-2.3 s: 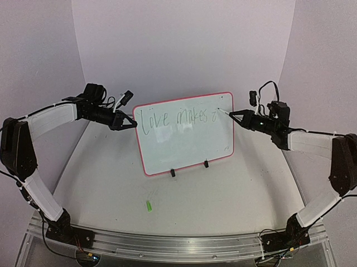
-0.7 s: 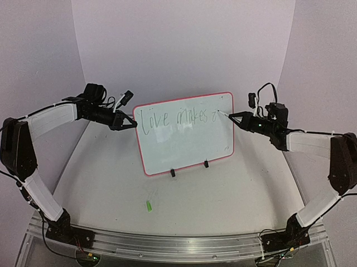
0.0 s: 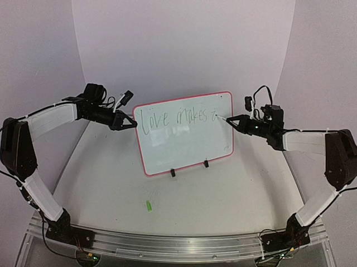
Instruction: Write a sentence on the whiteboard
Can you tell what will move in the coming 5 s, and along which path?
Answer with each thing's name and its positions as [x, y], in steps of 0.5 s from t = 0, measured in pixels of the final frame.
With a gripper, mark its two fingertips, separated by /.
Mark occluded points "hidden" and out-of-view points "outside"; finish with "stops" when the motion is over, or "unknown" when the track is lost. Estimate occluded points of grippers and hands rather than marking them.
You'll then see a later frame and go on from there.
white marker pen: [225, 119] [227, 116] [227, 113] [227, 116] [227, 121] [231, 118] [227, 120] [202, 135] [168, 154] [159, 151] [161, 153]
right gripper: [226, 118]/[226, 121] [229, 115]/[229, 118] [229, 113]/[228, 115] [229, 115]/[228, 118] [228, 120]/[228, 123] [233, 118]/[232, 120] [229, 120]/[229, 122] [204, 134]/[204, 137] [170, 153]/[170, 155] [161, 150]/[161, 153] [162, 152]/[162, 155]

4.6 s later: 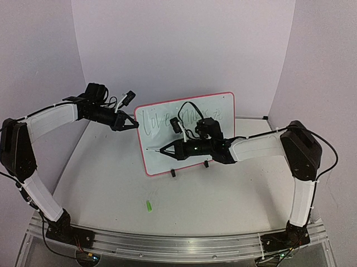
white marker pen: [158, 150] [161, 154] [164, 160] [164, 161] [163, 157] [165, 157] [167, 159] [166, 162] [165, 160] [167, 156] [169, 159]
right gripper: [160, 149]/[160, 151] [163, 153]/[162, 155] [165, 158]/[165, 161] [166, 160]/[165, 162] [165, 156]/[164, 158] [166, 155]/[166, 158] [169, 157]/[168, 159] [167, 160]/[167, 163] [167, 159]/[166, 161] [169, 155]/[168, 157] [170, 158]/[170, 160]

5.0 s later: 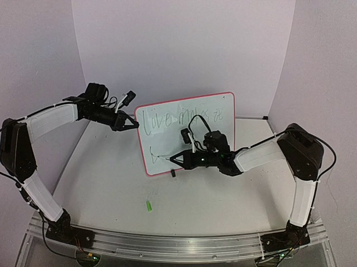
white marker pen: [168, 159] [170, 157] [173, 157] [172, 154] [171, 157] [173, 162] [176, 159] [180, 153] [179, 151] [176, 154] [177, 156]
right gripper: [170, 158]/[170, 160] [172, 156]/[171, 159] [175, 156]/[174, 159] [173, 153]/[173, 156] [172, 156]/[172, 158] [174, 161]/[174, 163] [178, 158]/[178, 160] [182, 152]/[181, 154] [181, 150]/[180, 153] [178, 152]/[177, 155] [179, 154]/[178, 157]

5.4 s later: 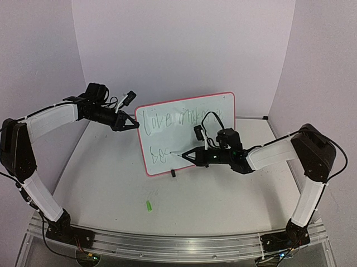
white marker pen: [180, 155] [176, 146] [177, 152] [180, 160] [182, 156] [182, 153] [182, 153] [184, 151] [184, 149] [182, 149] [185, 160]
right gripper: [182, 154]/[181, 156] [178, 145]/[178, 147] [179, 151]/[178, 153] [182, 158]/[181, 161] [184, 156]/[184, 158] [184, 152]/[183, 154] [184, 152]/[183, 154] [186, 150]/[185, 152] [186, 148]/[186, 151] [184, 148]/[184, 150] [187, 158]/[186, 161]

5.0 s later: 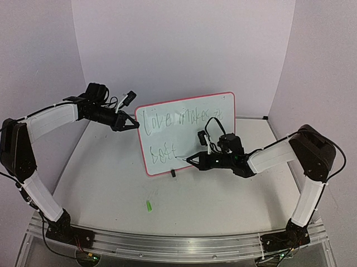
white marker pen: [185, 160] [187, 157] [188, 155] [189, 156] [190, 155] [189, 152] [188, 155] [189, 157] [191, 156] [193, 154] [193, 150]
right gripper: [187, 159]/[186, 161] [189, 156]/[188, 158] [190, 154]/[189, 156] [190, 155]/[190, 157] [191, 154]/[191, 156] [191, 152]/[190, 154] [189, 154]/[189, 156] [191, 156]/[190, 158] [192, 155]/[192, 157] [194, 153]/[193, 155] [194, 149]/[194, 151]

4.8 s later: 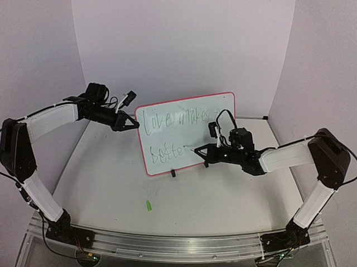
white marker pen: [193, 150] [192, 150] [192, 150] [192, 153] [193, 156] [193, 154] [195, 150] [198, 149] [201, 155] [199, 157] [204, 155]
right gripper: [195, 149]/[194, 151] [193, 149]/[193, 151] [193, 149]/[192, 152] [194, 152]/[193, 154] [195, 155]/[194, 157] [195, 153]/[194, 155] [197, 149]/[196, 151] [200, 148]/[200, 150] [202, 154]/[201, 156] [200, 156]/[199, 158] [205, 154]/[204, 157]

